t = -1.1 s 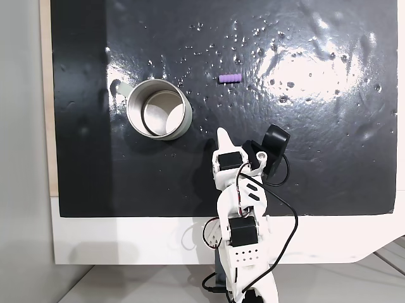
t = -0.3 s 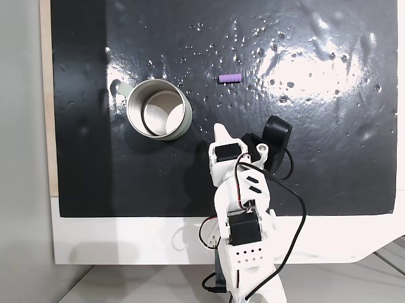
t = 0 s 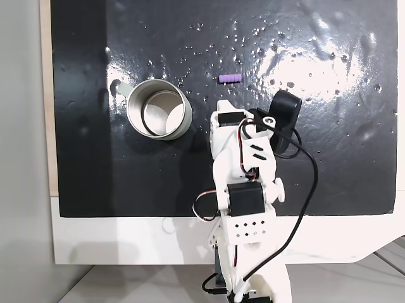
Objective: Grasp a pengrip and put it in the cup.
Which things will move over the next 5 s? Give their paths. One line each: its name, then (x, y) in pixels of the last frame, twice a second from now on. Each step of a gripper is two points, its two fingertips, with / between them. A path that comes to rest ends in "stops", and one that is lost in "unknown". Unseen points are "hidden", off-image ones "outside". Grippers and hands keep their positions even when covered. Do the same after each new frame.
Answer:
gripper: (224, 103)/(224, 103) (223, 83)/(220, 54) (228, 89)/(225, 44) (229, 92)/(228, 55) (235, 85)/(236, 58) (235, 81)/(235, 62) (234, 80)/(234, 79) (236, 76)/(236, 75) (244, 78)/(244, 77) (236, 80)/(236, 79) (172, 93)/(172, 92)

